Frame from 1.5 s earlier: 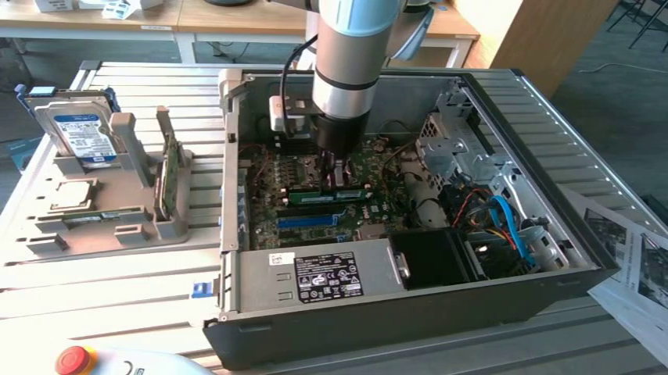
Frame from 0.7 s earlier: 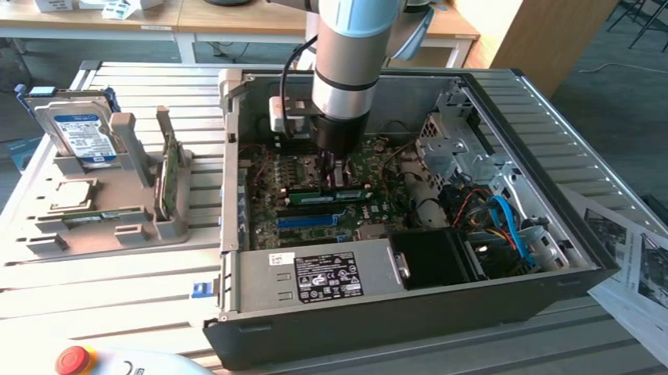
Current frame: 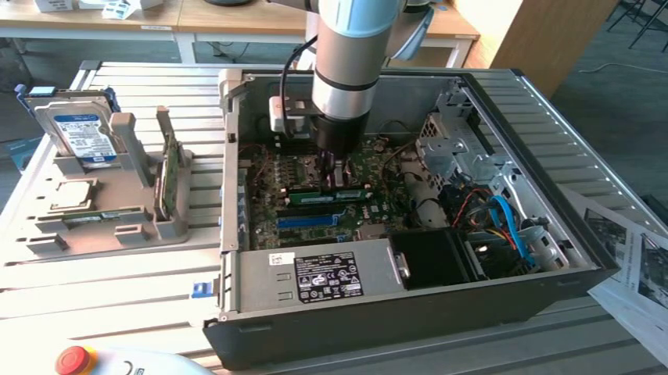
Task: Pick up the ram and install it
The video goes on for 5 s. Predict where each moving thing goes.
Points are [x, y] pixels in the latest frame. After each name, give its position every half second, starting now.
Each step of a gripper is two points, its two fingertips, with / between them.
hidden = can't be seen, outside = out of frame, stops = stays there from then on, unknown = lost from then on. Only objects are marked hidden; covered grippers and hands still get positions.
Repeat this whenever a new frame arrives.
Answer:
gripper: [324, 194]/[324, 194] [325, 191]/[325, 191] [325, 187]/[325, 187] [326, 182]/[326, 182] [327, 178]/[327, 178] [327, 174]/[327, 174] [328, 170]/[328, 170] [328, 166]/[328, 167] [329, 162]/[329, 162] [330, 157]/[330, 158] [331, 152]/[331, 153]

